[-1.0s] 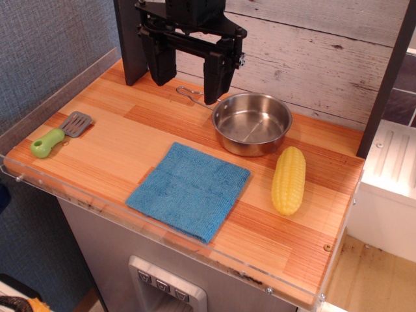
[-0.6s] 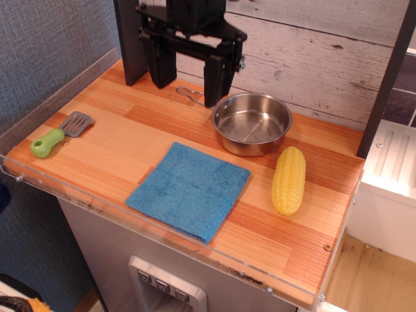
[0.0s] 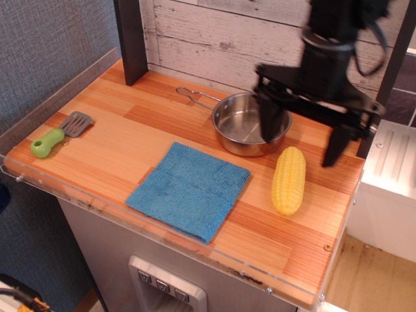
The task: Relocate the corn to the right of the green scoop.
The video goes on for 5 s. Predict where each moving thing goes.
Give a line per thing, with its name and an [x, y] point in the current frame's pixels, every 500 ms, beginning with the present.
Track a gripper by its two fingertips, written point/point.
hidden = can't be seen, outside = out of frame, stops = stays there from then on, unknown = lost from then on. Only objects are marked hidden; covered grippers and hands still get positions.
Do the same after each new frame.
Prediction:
yellow toy corn: [289, 181] [289, 181] [289, 181] [293, 181] [300, 180] [261, 123] [145, 97] [82, 103] [100, 129] [95, 142] [111, 156]
black robot gripper: [270, 139]/[328, 164] [262, 162]/[319, 184] [258, 174]/[311, 197] [268, 182]/[311, 201] [277, 185]/[315, 202] [241, 130]/[280, 145] [131, 101]/[164, 118] [67, 105]/[95, 120] [83, 131]/[111, 147] [78, 144]/[105, 160] [93, 153]/[121, 170]

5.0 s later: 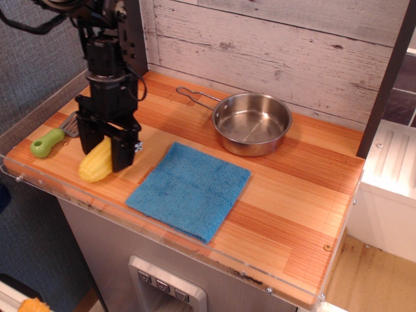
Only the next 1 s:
black robot gripper: [93, 153]/[121, 170] [91, 116]/[126, 135] [97, 95]/[137, 115]

